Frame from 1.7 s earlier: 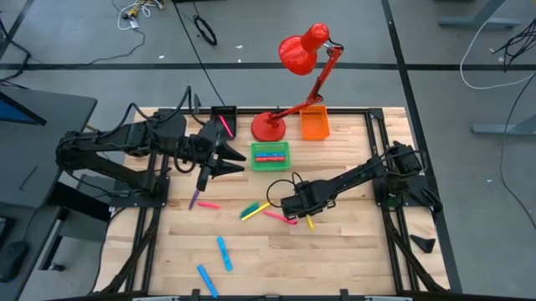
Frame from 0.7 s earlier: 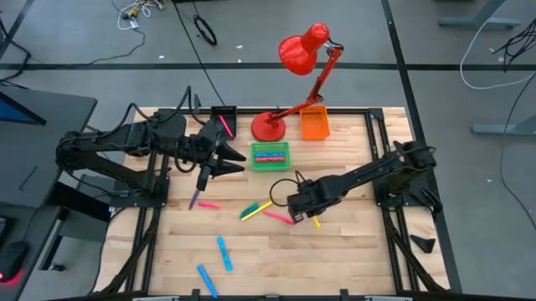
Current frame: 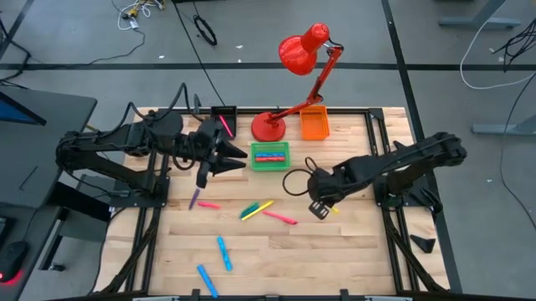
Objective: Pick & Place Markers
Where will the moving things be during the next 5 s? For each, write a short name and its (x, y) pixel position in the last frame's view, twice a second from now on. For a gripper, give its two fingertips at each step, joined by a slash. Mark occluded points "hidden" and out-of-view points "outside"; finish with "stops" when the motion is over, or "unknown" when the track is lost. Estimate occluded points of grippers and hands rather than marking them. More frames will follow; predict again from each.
yellow marker: (321, 199) (310, 178) (298, 157) (287, 135) (271, 144) (256, 161) (255, 161) (254, 161) (253, 157) (253, 146) (252, 136)
robot's left gripper: (248, 157)/(246, 165) (249, 152)/(248, 159) (249, 151)/(248, 158) (249, 146)/(249, 150) (249, 148)/(249, 148) (247, 163)/(244, 160) (246, 182)/(246, 179) (250, 183)/(250, 181) (251, 177)/(251, 176) (253, 173)/(253, 173) (256, 160)/(256, 160)
robot's right gripper: (322, 200)/(322, 199) (322, 174)/(322, 174) (309, 152)/(309, 151) (285, 137)/(285, 136) (268, 147)/(268, 146) (253, 164)/(253, 163) (250, 165)/(250, 165) (250, 164)/(250, 164) (252, 165)/(251, 165) (253, 165)/(251, 162) (264, 147)/(267, 135)

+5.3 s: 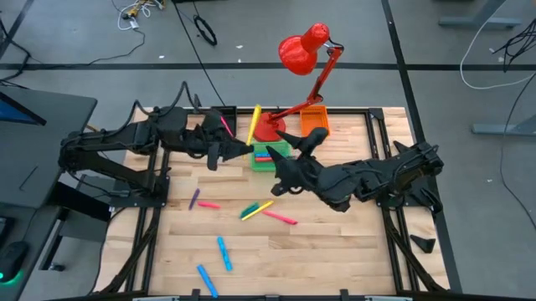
yellow marker: (252, 130) (235, 120) (217, 111) (196, 102) (173, 66) (176, 49) (196, 53) (204, 66) (209, 79) hidden hidden
robot's left gripper: (254, 147)/(254, 148) (245, 131)/(245, 132) (223, 119)/(225, 121) (204, 110)/(207, 111) (179, 73)/(182, 73) (177, 53)/(180, 53) (200, 60)/(202, 60) (209, 86)/(211, 86) (212, 101)/(214, 101) (209, 111)/(211, 110) (218, 117)/(219, 117)
robot's right gripper: (267, 145)/(277, 130) (262, 160)/(268, 143) (259, 155)/(263, 140) (258, 150)/(261, 136) (258, 152)/(261, 137) stops

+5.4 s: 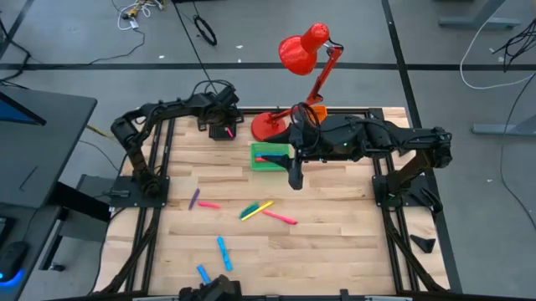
robot's left gripper: (225, 125)/(227, 124) (226, 129)/(228, 128) (226, 131)/(233, 129) (225, 116)/(233, 115) (231, 111)/(238, 112) (240, 127)/(244, 134) (250, 135)/(252, 141) (264, 143)/(264, 152) (264, 158)/(264, 169) stops
robot's right gripper: (262, 157)/(265, 141) (264, 159)/(267, 144) (264, 159)/(267, 143) (263, 158)/(266, 143) (263, 158)/(266, 142) (263, 157)/(265, 141) (264, 157)/(267, 142) (270, 165)/(273, 150) (276, 170)/(278, 156) (278, 176)/(282, 163) (275, 191)/(281, 179)

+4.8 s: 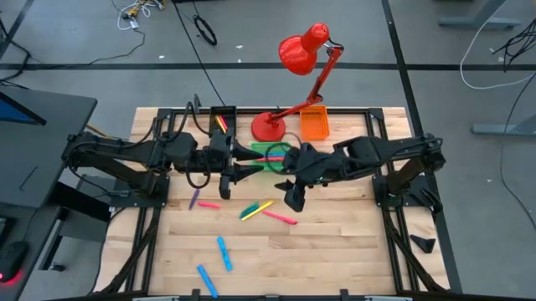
pink marker: (280, 217) (280, 217) (280, 217) (280, 217) (280, 217) (280, 217) (280, 217) (279, 218) (281, 217) (292, 211) (302, 204)
robot's left gripper: (264, 156)/(264, 167) (264, 155)/(264, 165) (264, 154)/(264, 165) (264, 154)/(264, 165) (264, 154)/(264, 165) (264, 154)/(264, 165) (264, 154)/(264, 165) (264, 154)/(264, 165) (264, 153)/(264, 164) (264, 151)/(265, 162) (264, 146)/(265, 155)
robot's right gripper: (275, 186)/(280, 173) (272, 199)/(278, 187) (271, 200)/(279, 189) (270, 208)/(276, 198) (273, 213)/(278, 203) (275, 218)/(280, 208) (278, 224)/(282, 215) (280, 221)/(281, 218) (280, 221)/(280, 220) (288, 217)/(288, 216) (303, 208)/(303, 208)

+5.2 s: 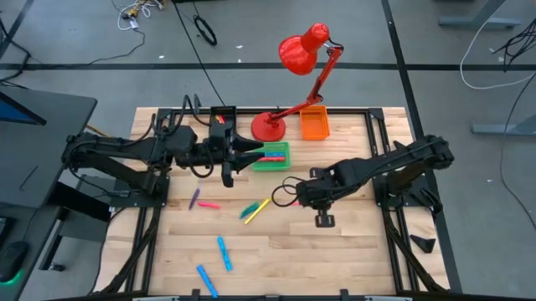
pink marker: (307, 201) (333, 277) (335, 278) (335, 278) (335, 278) (335, 278) (335, 278) (335, 278) (335, 278) hidden hidden
robot's right gripper: (313, 204)/(313, 204) (311, 196)/(311, 196) (312, 196)/(312, 195) (332, 234)/(338, 227) (348, 257)/(358, 254) (353, 264)/(363, 263) (347, 272)/(357, 271) (335, 286)/(345, 286) (325, 288)/(334, 287) (322, 293)/(332, 293) (320, 292)/(330, 292)

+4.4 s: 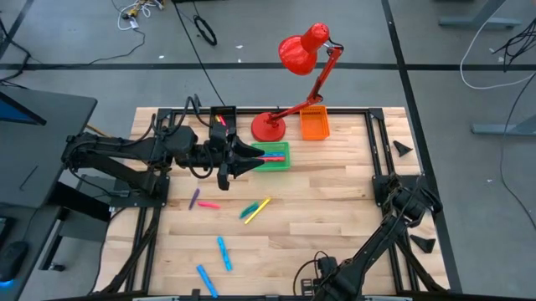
pink marker: hidden hidden hidden hidden hidden (327, 249) (323, 233) (315, 207) (304, 180) (280, 153) (274, 146)
robot's right gripper: (322, 291)/(332, 291) (322, 292)/(332, 292) (320, 288)/(329, 288) (322, 288)/(326, 288) (323, 289)/(325, 289) (326, 278)/(328, 277) (324, 249)/(326, 249) (318, 220)/(320, 219) (311, 196)/(313, 194) (283, 167)/(284, 166) (274, 160)/(275, 159)

